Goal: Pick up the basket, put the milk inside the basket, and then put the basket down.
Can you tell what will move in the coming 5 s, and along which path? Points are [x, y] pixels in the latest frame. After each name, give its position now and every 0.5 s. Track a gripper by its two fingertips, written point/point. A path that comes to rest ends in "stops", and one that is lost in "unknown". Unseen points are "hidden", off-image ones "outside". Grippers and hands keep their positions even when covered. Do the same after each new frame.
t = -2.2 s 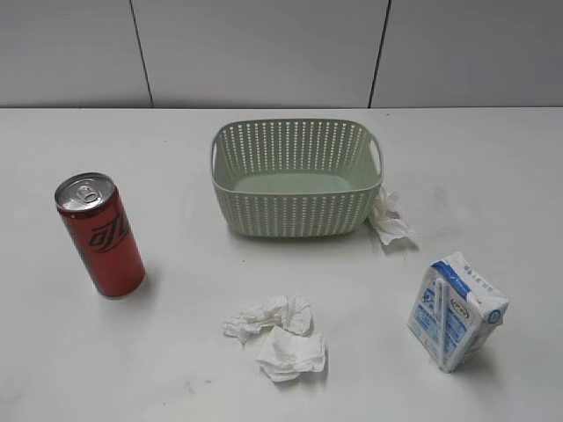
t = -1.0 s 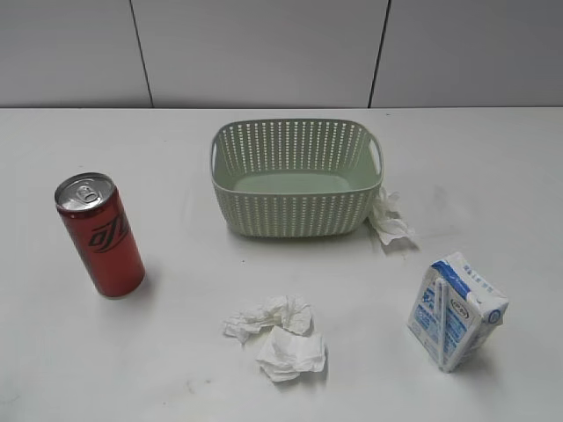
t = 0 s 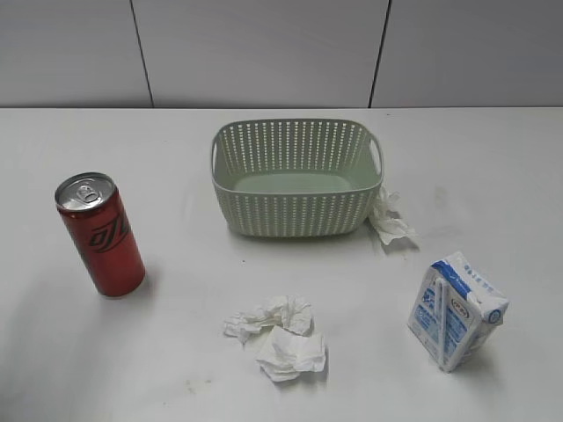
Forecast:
green plastic basket: [296, 178] [296, 178] [296, 178] [296, 178] [297, 169] [297, 142] [307, 141] [319, 153] [313, 146] [308, 147] [308, 150]
blue and white milk carton: [457, 312] [457, 312] [457, 312] [457, 312] [457, 312] [457, 312] [457, 312] [457, 312] [457, 312] [471, 293] [494, 261]
robot's left gripper: outside [107, 51]/[161, 55] [185, 139]/[230, 140] [205, 177]/[244, 175] [228, 186]/[233, 185] [224, 135]/[224, 135] [233, 145]/[234, 145] [235, 161]/[236, 161] [223, 156]/[224, 156] stops
robot's right gripper: outside outside outside outside outside outside outside outside [499, 311]/[545, 278] [440, 320]/[482, 294] [451, 334]/[473, 321]

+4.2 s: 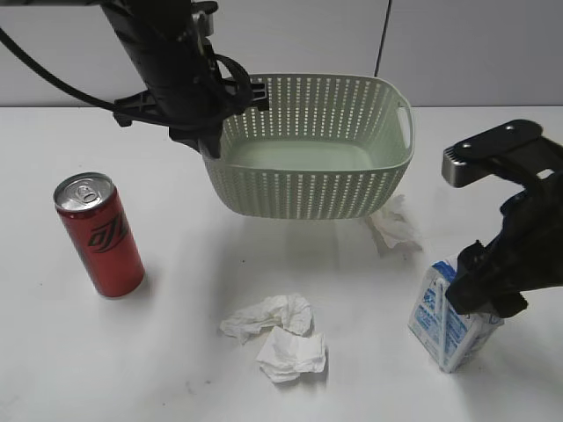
green plastic basket: [309, 146] [308, 148] [307, 151] [311, 160] [318, 171] [318, 171] [312, 176] [306, 181] [296, 162] [301, 191] [301, 193]
blue and white milk carton: [457, 312] [480, 280] [503, 248] [500, 93] [371, 107] [356, 142] [349, 153] [341, 165] [328, 144] [334, 175] [334, 177]
robot's left gripper: [222, 154]/[223, 154] [222, 156]/[222, 156] [222, 156]/[222, 156] [227, 168]/[228, 167] [238, 179]/[239, 179] [239, 179]/[239, 179] [239, 179]/[240, 179] [231, 187]/[232, 187] [221, 169]/[221, 169] [229, 195]/[230, 195] [210, 183]/[261, 178]
robot's right gripper: [462, 312]/[507, 283] [436, 327]/[472, 306] [475, 333]/[498, 320] [507, 71]/[535, 63] [352, 98]/[375, 95] [334, 136]/[354, 129] [336, 142]/[358, 133] [344, 104]/[382, 89] outside outside outside

